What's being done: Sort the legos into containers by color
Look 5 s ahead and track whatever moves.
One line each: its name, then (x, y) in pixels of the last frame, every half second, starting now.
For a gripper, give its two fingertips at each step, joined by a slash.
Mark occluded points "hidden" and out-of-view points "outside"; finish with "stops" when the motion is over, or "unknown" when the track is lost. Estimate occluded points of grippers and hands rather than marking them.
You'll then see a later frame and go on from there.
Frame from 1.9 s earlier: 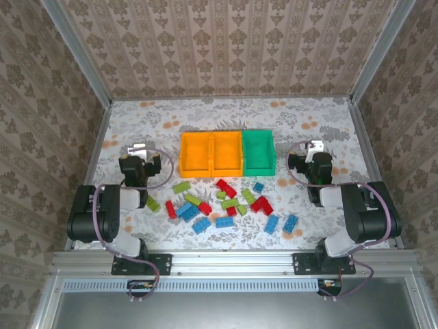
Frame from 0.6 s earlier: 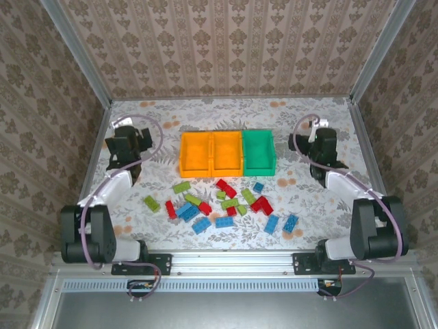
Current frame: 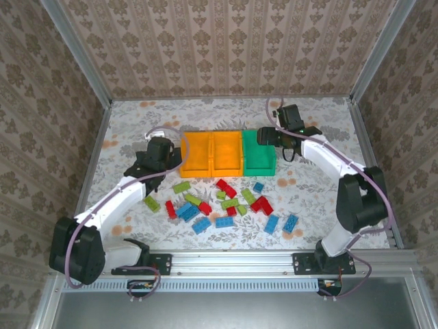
long green brick: (151, 204) (151, 204) (151, 204) (151, 204) (151, 204) (154, 202) (155, 197) (172, 162) (192, 146) (202, 147) (208, 149)
robot's left gripper: (147, 154)/(173, 152) (147, 165)/(172, 161) (136, 186)/(160, 176) (136, 211)/(156, 196) (142, 208)/(159, 196) (149, 200)/(155, 196) (150, 196)/(155, 192) (164, 155)/(169, 153) (194, 137)/(199, 137) (197, 142)/(205, 141) (197, 144)/(210, 143)
robot's right gripper: (262, 137)/(281, 137) (268, 151)/(280, 151) (275, 153)/(285, 153) (273, 146)/(290, 148) (273, 151)/(291, 152) (278, 157)/(298, 159) (267, 170)/(285, 169) (248, 191)/(265, 184) (238, 213)/(250, 205) (238, 212)/(248, 207) (241, 212)/(247, 209)

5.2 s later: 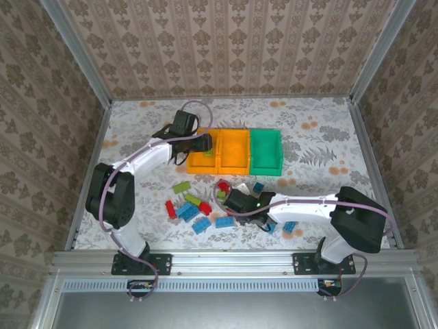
long green brick: (181, 187) (181, 187) (181, 187) (181, 187) hidden hidden hidden hidden hidden (204, 156) (204, 156)
long red brick: hidden hidden (266, 207) (266, 207) (266, 207) (266, 207) hidden hidden hidden hidden (267, 186)
robot's left gripper: (194, 144)/(208, 143) (177, 158)/(193, 157) (167, 175)/(185, 173) (170, 190)/(190, 186) (172, 192)/(192, 188) (172, 192)/(187, 188) (176, 176)/(190, 173) (191, 151)/(204, 150) (195, 147)/(210, 145) (194, 150)/(213, 148) (179, 162)/(202, 161)
robot's right gripper: (242, 211)/(247, 208) (230, 180)/(235, 178) (204, 151)/(209, 151) (198, 148)/(208, 148) (202, 151)/(216, 151) (221, 149)/(237, 147) (253, 182)/(271, 178) (261, 205)/(280, 200) (259, 207)/(276, 203) (262, 203)/(270, 201) (269, 172)/(276, 171)

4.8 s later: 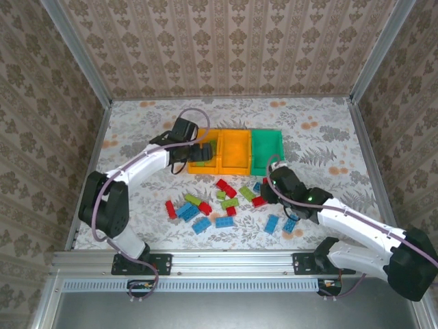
long red brick: (267, 186) hidden hidden (260, 153) stops
long red brick: (170, 209) (170, 209) (170, 209) (170, 209) (174, 199) (180, 182) (185, 164) (219, 157) (252, 150) (266, 151) (266, 151)
robot's left gripper: (186, 155)/(207, 154) (172, 172)/(196, 173) (158, 199)/(182, 195) (157, 211)/(179, 204) (163, 209)/(177, 204) (167, 207)/(172, 205) (184, 161)/(189, 160) (240, 129)/(245, 129) (265, 134)/(270, 134) (256, 138)/(269, 138) (243, 137)/(259, 138)
robot's right gripper: (264, 188)/(271, 187) (265, 151)/(272, 151) (260, 149)/(269, 149) (256, 148)/(272, 148) (261, 143)/(280, 144) (268, 152)/(289, 154) (281, 172)/(299, 175) (265, 198)/(283, 198) (260, 202)/(280, 201) (252, 203)/(274, 199) (251, 206)/(269, 200)

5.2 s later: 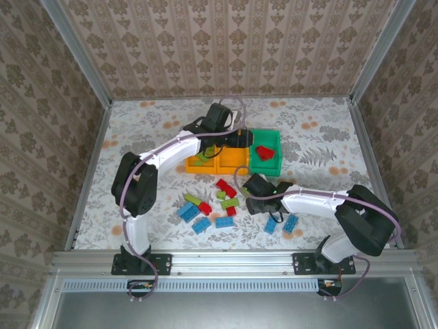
small green brick: (221, 195) (221, 195) (221, 195) (221, 195) hidden hidden hidden hidden hidden (207, 161) (208, 162)
robot's left gripper: (234, 140)/(250, 141) (214, 152)/(232, 153) (202, 165)/(222, 167) (201, 178)/(220, 182) (209, 191)/(226, 198) (212, 193)/(226, 198) (216, 193)/(223, 195) (206, 170)/(213, 171) (193, 150)/(201, 150) (196, 146)/(209, 146) (193, 147)/(210, 147)
robot's right gripper: (253, 205)/(267, 200) (261, 178)/(275, 177) (262, 153)/(275, 155) (257, 147)/(275, 149) (258, 141)/(279, 145) (264, 148)/(285, 152) (260, 165)/(281, 164) (251, 185)/(270, 180) (243, 202)/(259, 196) (241, 200)/(256, 194) (243, 195)/(254, 191)

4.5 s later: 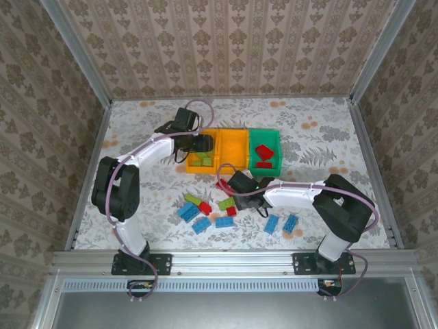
robot's left gripper: (196, 146)/(209, 146) (193, 148)/(210, 147) (185, 154)/(207, 153) (177, 174)/(199, 174) (180, 188)/(202, 189) (181, 195)/(202, 198) (180, 197)/(200, 200) (183, 198)/(202, 201) (178, 200)/(198, 201) (178, 201)/(197, 202) (179, 200)/(193, 200)
robot's right gripper: (241, 200)/(256, 194) (243, 195)/(254, 191) (242, 190)/(249, 187) (211, 155)/(217, 154) (204, 148)/(214, 149) (206, 150)/(219, 151) (209, 152)/(222, 153) (212, 151)/(225, 152) (214, 152)/(227, 153) stops

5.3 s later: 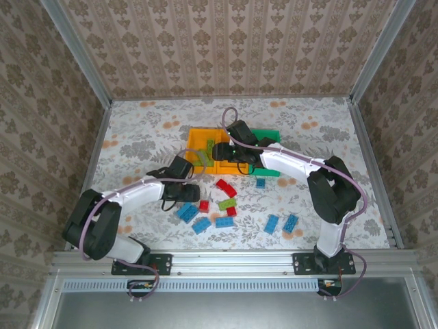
long red brick: (230, 191) (230, 191) (230, 191) hidden hidden hidden hidden hidden hidden (265, 151) (265, 151)
robot's left gripper: (178, 195)/(194, 196) (183, 194)/(192, 194) (189, 180)/(194, 180) (196, 146)/(200, 146) (198, 143)/(205, 142) (193, 146)/(209, 145) (188, 163)/(207, 165) (193, 189)/(211, 194) (196, 200)/(212, 205) (200, 202)/(207, 204) (229, 160)/(236, 162)
robot's right gripper: (216, 153)/(230, 155) (217, 154)/(231, 155) (222, 152)/(237, 153) (222, 182)/(236, 177) (226, 195)/(239, 189) (228, 192)/(234, 189) (239, 168)/(246, 166) (261, 148)/(268, 148) (259, 150)/(273, 151) (263, 145)/(281, 147) (273, 159)/(293, 162)

